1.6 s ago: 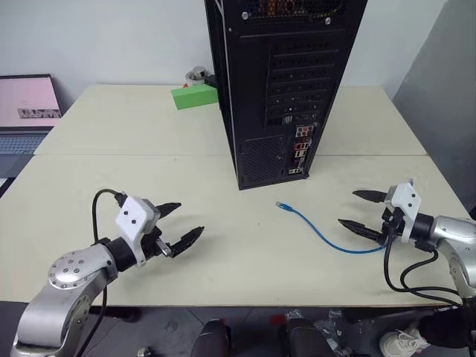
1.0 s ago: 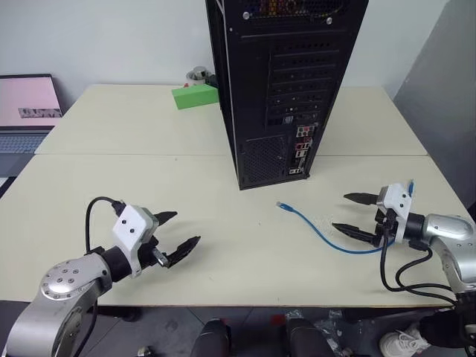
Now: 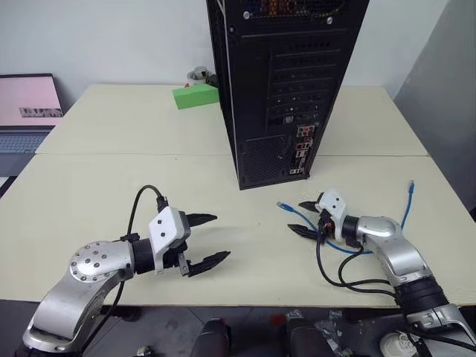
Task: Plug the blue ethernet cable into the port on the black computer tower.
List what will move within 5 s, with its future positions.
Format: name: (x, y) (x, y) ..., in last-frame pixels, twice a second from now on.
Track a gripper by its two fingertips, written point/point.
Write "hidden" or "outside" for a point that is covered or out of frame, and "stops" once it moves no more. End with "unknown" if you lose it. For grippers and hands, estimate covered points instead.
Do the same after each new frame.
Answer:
blue ethernet cable: (353, 251) (343, 250) (334, 249) (328, 251) (327, 252) (325, 252) (325, 249) (324, 247) stops
left gripper: (218, 216)/(231, 251) (225, 213)/(236, 247) (231, 210)/(241, 242) (240, 223)/(245, 245) (241, 234)/(243, 240) (242, 228)/(243, 235) (243, 216)/(242, 224) (243, 207)/(240, 218) (244, 209)/(241, 220) (244, 210)/(241, 221) (243, 204)/(244, 217)
right gripper: (298, 205)/(287, 225) (282, 215)/(276, 228) (266, 226)/(265, 232) (259, 232)/(259, 237) (259, 232)/(259, 239) (259, 225)/(257, 240) (254, 217)/(248, 237) (249, 211)/(241, 233) (245, 210)/(239, 229) (244, 212)/(241, 224) (250, 208)/(248, 214)

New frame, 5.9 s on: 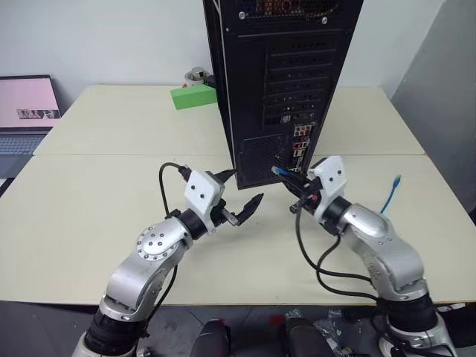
blue ethernet cable: (344, 217) (350, 217) (350, 220) (349, 220) (348, 219) (346, 219) (345, 219) (344, 219) (340, 219) (336, 219) (331, 216)
left gripper: (237, 170)/(263, 193) (242, 164)/(274, 186) (245, 160)/(276, 182) (244, 159)/(275, 182) (242, 159)/(273, 182) (241, 159)/(272, 182) (239, 159)/(270, 183) stops
right gripper: (282, 170)/(279, 175) (303, 154)/(300, 158) (308, 152)/(303, 155) (306, 151)/(302, 154) (305, 150)/(300, 153) (303, 150)/(299, 153) (302, 150)/(298, 153) (302, 149)/(297, 152) (301, 149)/(297, 152) (297, 148)/(292, 151) (292, 146)/(287, 149)

